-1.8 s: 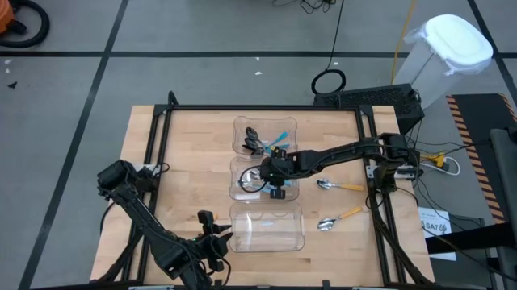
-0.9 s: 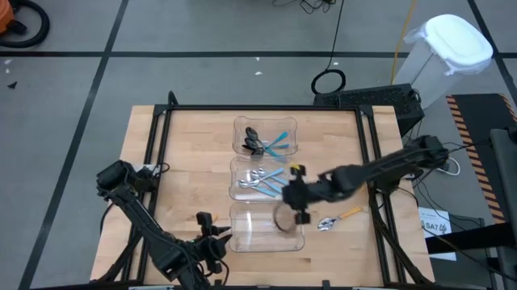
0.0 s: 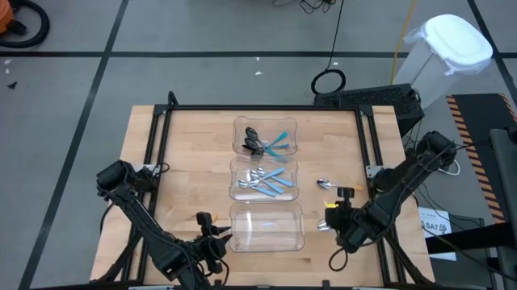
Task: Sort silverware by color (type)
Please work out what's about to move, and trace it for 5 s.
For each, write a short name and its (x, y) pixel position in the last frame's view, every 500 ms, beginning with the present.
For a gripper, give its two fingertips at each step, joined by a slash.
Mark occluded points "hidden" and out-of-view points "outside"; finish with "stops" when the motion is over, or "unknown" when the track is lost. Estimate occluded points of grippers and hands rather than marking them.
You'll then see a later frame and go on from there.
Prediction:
yellow-handled metal spoon: (339, 218) (339, 218) (339, 218) (339, 218) hidden (335, 233) (335, 235) (335, 235) (335, 237) (334, 243) (332, 248)
robot's right gripper: (330, 215)/(330, 209) (344, 219)/(344, 213) (344, 219)/(343, 209) (342, 218)/(342, 216) (341, 233)/(341, 233) (337, 235)/(337, 234) (339, 244)/(339, 233) (336, 241)/(337, 231) (335, 235)/(336, 233) (336, 240)/(336, 237) (337, 250)/(337, 248)

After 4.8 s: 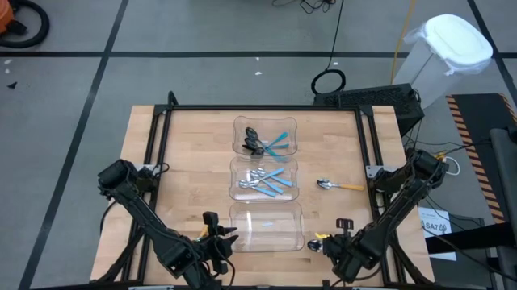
yellow-handled metal spoon: (333, 246) (330, 251) (322, 251) (303, 246) (285, 242) (274, 235) (267, 229) (267, 223) stops
robot's right gripper: (335, 248)/(336, 246) (338, 253)/(337, 251) (324, 252)/(324, 249) (300, 248)/(299, 246) (281, 241)/(280, 238) (271, 235)/(270, 232) (267, 228)/(266, 226) (267, 223)/(267, 221) (267, 223)/(267, 220) (268, 223)/(268, 220) (267, 222)/(267, 215)

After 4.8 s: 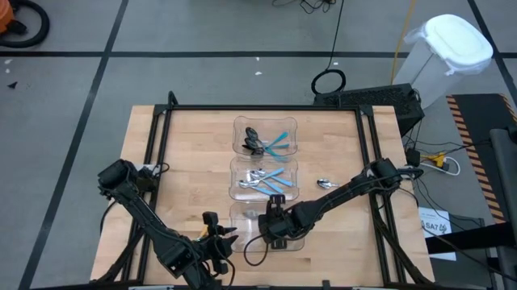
yellow-handled metal spoon: (201, 234) (201, 234) (201, 234) (201, 234) (201, 234) (201, 234) (201, 234) (203, 235) (204, 233) (204, 229) (205, 224)
robot's left gripper: (237, 228)/(238, 235) (236, 228)/(237, 235) (216, 228)/(217, 235) (203, 234)/(206, 241) (195, 230)/(199, 235) (200, 229)/(203, 234) (199, 231)/(203, 236) (201, 234)/(202, 235) (203, 232)/(203, 233) (202, 227)/(203, 228) (204, 223)/(205, 225)
robot's right gripper: (267, 222)/(267, 217) (269, 228)/(269, 220) (292, 249)/(291, 240) stops

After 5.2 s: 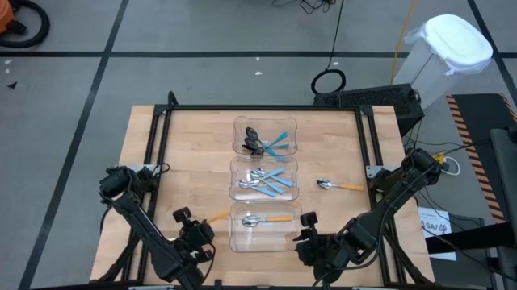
yellow-handled metal spoon: (206, 222) (212, 219) (225, 205) (247, 204) (258, 211) (263, 213) (263, 212) (265, 213) (267, 207) (260, 188) (254, 183)
robot's left gripper: (205, 220)/(206, 222) (210, 218)/(210, 219) (224, 201)/(224, 203) (246, 202)/(247, 204) (255, 210)/(255, 211) (259, 209)/(260, 210) (260, 209)/(260, 210) (263, 209)/(263, 211) (263, 209)/(263, 210) (263, 209)/(263, 210) (252, 203)/(252, 204)
robot's right gripper: (295, 249)/(293, 240) (293, 245)/(291, 236) (287, 233)/(286, 225) (284, 216)/(285, 209) (283, 212)/(286, 203) (283, 217)/(285, 209) (280, 221)/(282, 212) (279, 220)/(281, 213) (280, 218)/(281, 214) (281, 218)/(281, 218) (286, 209)/(286, 209)

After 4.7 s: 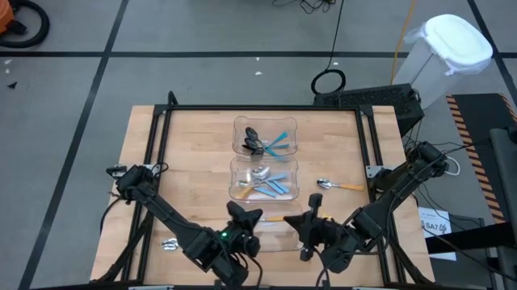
yellow-handled metal spoon: (254, 184) (254, 182) (253, 183) (253, 183) (253, 183) (253, 183) (253, 183) (254, 183) (256, 180) (257, 181) (259, 197)
robot's left gripper: (262, 210)/(262, 211) (249, 196)/(249, 198) (226, 175)/(227, 177) (221, 174)/(222, 176) (224, 173)/(225, 175) (227, 170)/(228, 172) stops
robot's right gripper: (283, 217)/(283, 217) (281, 196)/(282, 195) (263, 175)/(263, 175) (258, 173)/(257, 169) (259, 177)/(258, 171) (259, 180)/(257, 175) (259, 181)/(257, 177) (260, 181)/(258, 177) (260, 177)/(260, 177) (259, 173)/(259, 173) (264, 172)/(263, 171)

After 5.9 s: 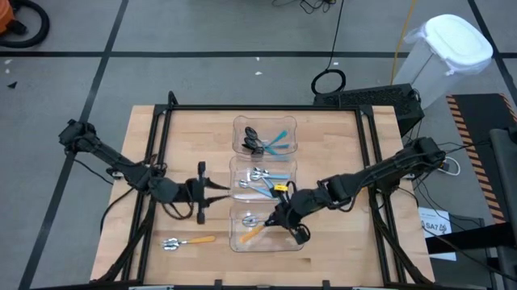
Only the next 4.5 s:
yellow-handled metal spoon: (263, 226) (264, 230) (265, 233) (266, 232) (267, 229) (268, 225) (268, 218) (269, 212) (266, 207) (264, 205)
robot's left gripper: (231, 189)/(231, 195) (243, 210)/(240, 225) (262, 233)/(257, 246) (266, 239)/(263, 245) (268, 239)/(267, 241) (268, 234)/(268, 235) (268, 226)/(268, 227) (270, 212)/(270, 214) (267, 204)/(267, 206) (267, 202)/(267, 204)
robot's right gripper: (265, 222)/(265, 221) (264, 224)/(264, 224) (266, 230)/(265, 229) (268, 234)/(268, 233) (268, 234)/(268, 233) (268, 225)/(265, 217) (292, 212)/(292, 201) (316, 210)/(318, 199) (316, 204)/(319, 193) (313, 202)/(316, 192)

